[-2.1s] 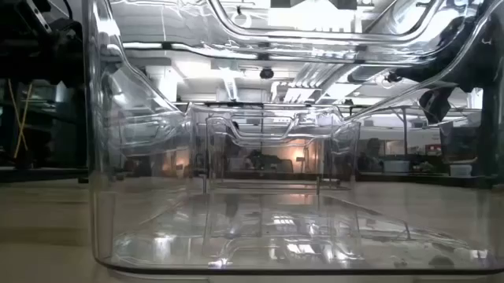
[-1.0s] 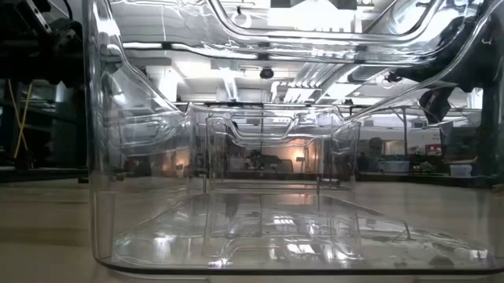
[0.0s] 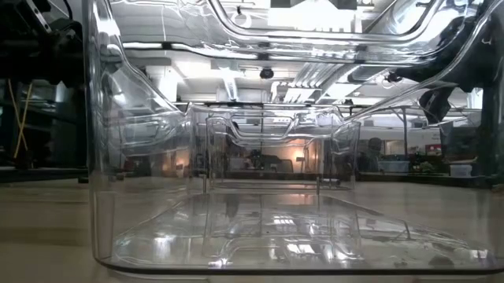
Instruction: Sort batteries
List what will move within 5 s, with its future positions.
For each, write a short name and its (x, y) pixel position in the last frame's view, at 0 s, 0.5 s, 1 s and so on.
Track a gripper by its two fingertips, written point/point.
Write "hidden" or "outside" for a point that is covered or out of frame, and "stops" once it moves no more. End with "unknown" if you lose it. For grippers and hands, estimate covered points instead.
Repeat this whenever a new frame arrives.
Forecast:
robot's left gripper: (121, 64)/(121, 64) (121, 64)/(121, 64) (121, 64)/(121, 64) (121, 64)/(121, 64) (121, 64)/(121, 64) (121, 64)/(121, 64) (121, 64)/(121, 64) outside (141, 76)/(144, 73) (83, 152)/(96, 154) (92, 179)/(102, 182)

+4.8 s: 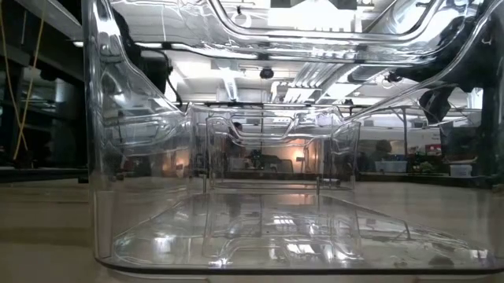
dark cylindrical battery: (120, 177) (120, 175) (143, 126) (205, 116) (258, 154) (290, 183) (310, 183) (328, 184) (338, 184) stops
dark cylindrical battery: (130, 174) (130, 174) (130, 174) (130, 174) (130, 174) (130, 174) (130, 174) (130, 174) (178, 105) (214, 115) (224, 169)
robot's left gripper: (97, 170)/(108, 172) (92, 189)/(96, 191) (146, 137)/(147, 137) (231, 90)/(233, 87) (158, 111)/(166, 110) (104, 157)/(107, 160) (95, 180)/(91, 184) (116, 175)/(116, 176) (178, 111)/(178, 110) (210, 107)/(214, 100) (23, 105)/(16, 99)

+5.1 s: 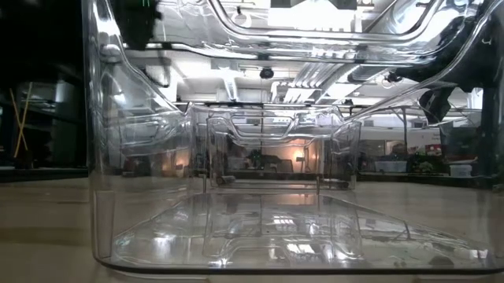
black and copper battery: hidden hidden hidden hidden hidden (220, 103) (265, 181) stops
robot's left gripper: outside outside outside outside (51, 151)/(46, 153) (237, 88)/(238, 87) (192, 114)/(197, 117) (128, 149)/(135, 153) (127, 165)/(133, 170) (128, 165)/(134, 172) (135, 158)/(140, 166)

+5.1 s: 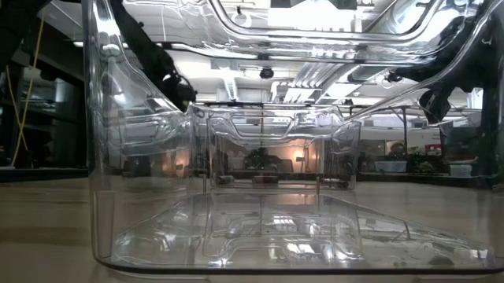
dark cylindrical battery: (132, 173) (132, 173) (132, 173) (132, 173) (136, 163) (192, 112) (239, 129) (257, 180) stops
robot's left gripper: (138, 153)/(144, 160) (112, 165)/(122, 171) (117, 171)/(129, 176) (126, 178)/(136, 181) (141, 163)/(143, 164) (191, 119)/(193, 118) (228, 101)/(233, 95) (138, 136)/(151, 137) (135, 162)/(146, 165) (123, 163)/(136, 163) (120, 165)/(132, 165)

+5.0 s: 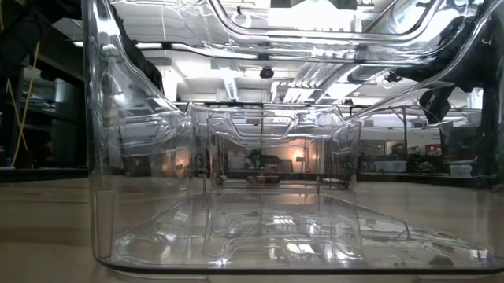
black and copper battery: (140, 175) (140, 175) (140, 175) (140, 175) (140, 175) (140, 175) (140, 175) (140, 175) (140, 175) (140, 175) (155, 136)
robot's left gripper: (120, 165)/(132, 165) (127, 170)/(137, 168) (129, 170)/(138, 168) (138, 154)/(147, 153) (148, 161)/(157, 161) (141, 160)/(151, 161) (149, 164)/(160, 165) (157, 143)/(167, 144) (146, 165)/(158, 167) (140, 182)/(151, 184) (161, 148)/(162, 147)

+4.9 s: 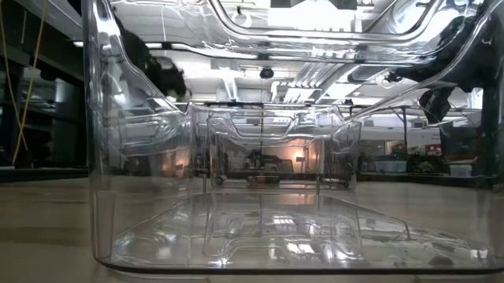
black and copper battery: (142, 149) (210, 82) (245, 180) stops
robot's left gripper: (157, 160)/(159, 160) (216, 80)/(217, 78) (191, 96)/(200, 95) (129, 139)/(142, 138) (134, 161)/(139, 160) (126, 157)/(126, 157) (119, 175)/(119, 175) (133, 174)/(133, 174) (149, 174)/(149, 174) (151, 174)/(151, 174) (155, 174)/(155, 174)

